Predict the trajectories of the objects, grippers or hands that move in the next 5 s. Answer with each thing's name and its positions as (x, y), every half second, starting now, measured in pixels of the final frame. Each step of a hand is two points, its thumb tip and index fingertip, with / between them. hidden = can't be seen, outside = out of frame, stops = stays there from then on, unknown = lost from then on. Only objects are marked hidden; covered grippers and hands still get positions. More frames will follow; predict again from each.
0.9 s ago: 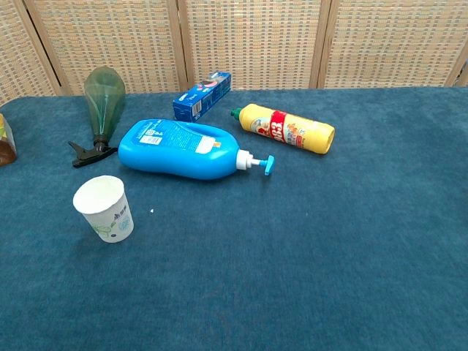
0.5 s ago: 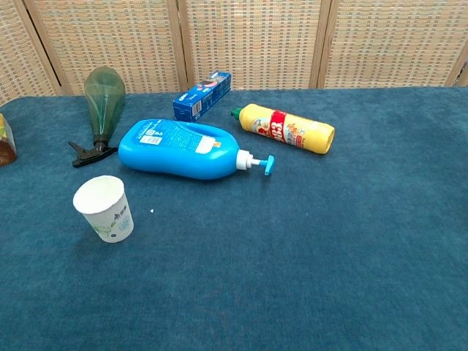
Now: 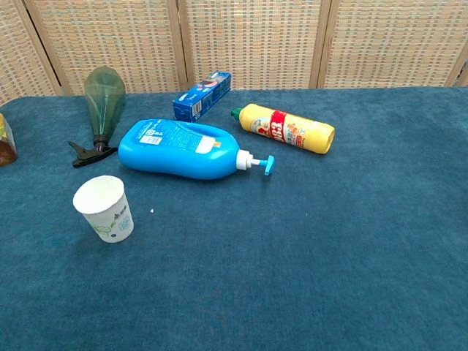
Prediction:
white paper cup: (105, 209) (105, 209) (105, 209) (105, 209) (108, 207) (123, 194) (129, 202) (108, 215) stops
left robot hand: outside (0, 192)/(21, 118) (26, 198)/(71, 128) (72, 220)/(118, 155) (94, 215)/(123, 176) (115, 201)/(133, 166) (120, 208)/(129, 177) (94, 232)/(114, 194) (80, 223)/(109, 173) (99, 227)/(129, 181) (112, 235)/(138, 193)

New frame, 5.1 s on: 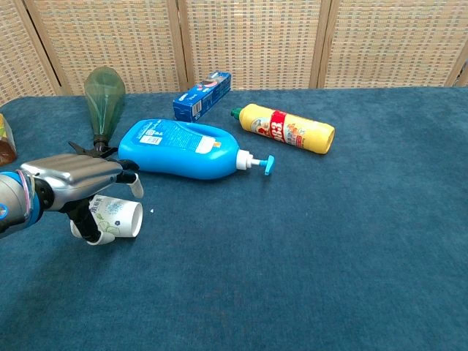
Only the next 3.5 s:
white paper cup: (105, 216) (108, 216) (120, 201) (132, 195) (123, 215) (113, 223) (101, 225) (101, 225)
left robot hand: (113, 236)/(140, 196) (124, 233)/(145, 205) (137, 210)/(155, 179) (142, 195)/(158, 163) (130, 218)/(147, 185) (113, 227)/(132, 195) (86, 216)/(109, 153) (7, 199)/(33, 111)

